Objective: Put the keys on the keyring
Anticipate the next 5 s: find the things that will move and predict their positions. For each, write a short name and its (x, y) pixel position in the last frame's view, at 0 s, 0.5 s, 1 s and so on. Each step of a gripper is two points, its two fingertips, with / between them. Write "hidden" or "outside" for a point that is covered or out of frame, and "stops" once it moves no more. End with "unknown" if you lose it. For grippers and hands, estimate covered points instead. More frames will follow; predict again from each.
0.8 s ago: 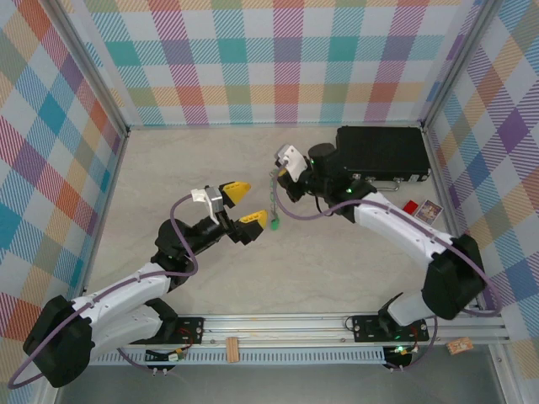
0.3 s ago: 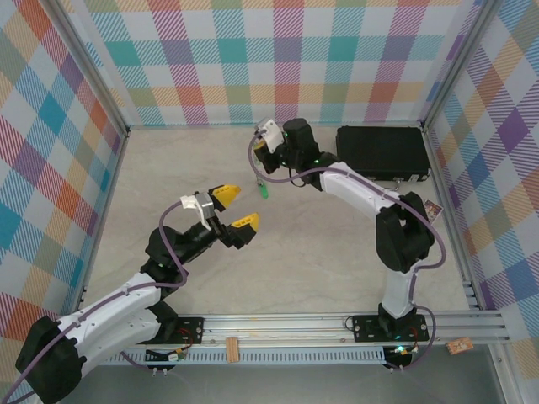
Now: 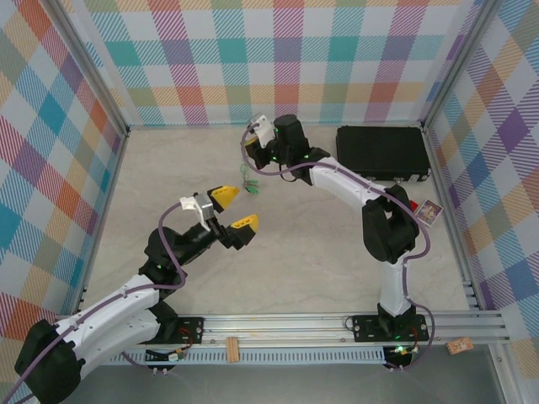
metal keyring with green-tagged keys: (248, 166) (253, 175) (259, 182) (266, 189) (272, 196) (278, 204) (282, 210) (286, 215) stops
robot's right gripper: (246, 146)/(246, 146) (253, 162)/(253, 162) (266, 165)/(266, 165) (277, 179)/(277, 178) (292, 196)/(292, 196) (301, 209)/(302, 209) (307, 219)/(308, 219) (312, 228)/(312, 228) (316, 233)/(316, 233) (316, 233)/(318, 232) (320, 235)/(325, 233)

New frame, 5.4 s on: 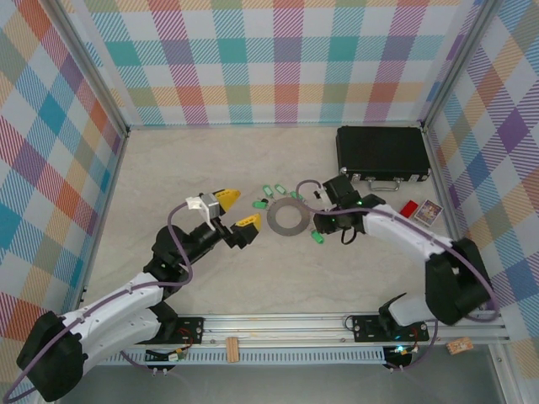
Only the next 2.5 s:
robot's left gripper: (240, 193)/(259, 214) (232, 189)/(259, 193) (189, 189)/(219, 185) (160, 207)/(189, 200) (168, 207)/(197, 203) (167, 199)/(196, 196)
robot's right gripper: (320, 223)/(329, 220) (327, 209)/(357, 202) (350, 198)/(381, 196) (355, 198)/(385, 198) (354, 196)/(384, 194) (357, 191)/(385, 191)

